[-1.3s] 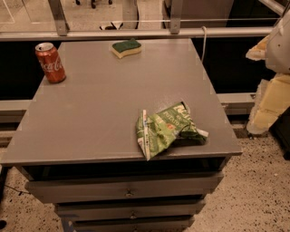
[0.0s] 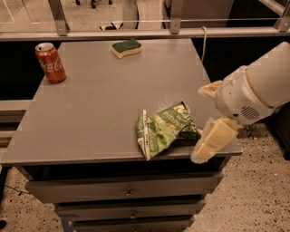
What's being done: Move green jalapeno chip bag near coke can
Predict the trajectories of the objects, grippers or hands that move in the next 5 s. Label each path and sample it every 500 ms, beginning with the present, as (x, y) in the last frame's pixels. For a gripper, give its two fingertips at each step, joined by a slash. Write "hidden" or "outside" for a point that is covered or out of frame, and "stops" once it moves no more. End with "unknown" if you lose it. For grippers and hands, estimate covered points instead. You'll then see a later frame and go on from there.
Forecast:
green jalapeno chip bag: (168, 129) (168, 128) (168, 127) (169, 124) (175, 116) (178, 111) (165, 102) (142, 81) (124, 71) (108, 67) (93, 63)
robot gripper: (199, 91)/(195, 159) (187, 102)/(184, 150) (176, 114)/(173, 140) (171, 117)/(169, 128) (178, 103)/(176, 114) (182, 95)/(180, 104) (171, 86)/(169, 96) (146, 66)/(145, 75) (127, 57)/(126, 66) (110, 53)/(110, 62) (93, 50)/(94, 58)

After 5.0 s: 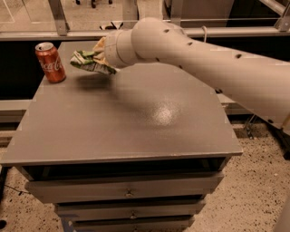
green jalapeno chip bag: (93, 63) (90, 67) (87, 71) (88, 75) (88, 79) (88, 81) (88, 81) (88, 77) stops
robot gripper: (93, 50)/(94, 58) (90, 55)/(90, 63) (86, 60)/(87, 68) (86, 58)/(87, 78) (88, 43)/(87, 87) (89, 38)/(87, 89) (89, 36)/(87, 89) (87, 47)/(86, 84) (90, 47)/(88, 83) (117, 33)/(106, 81) (159, 24)/(137, 76)

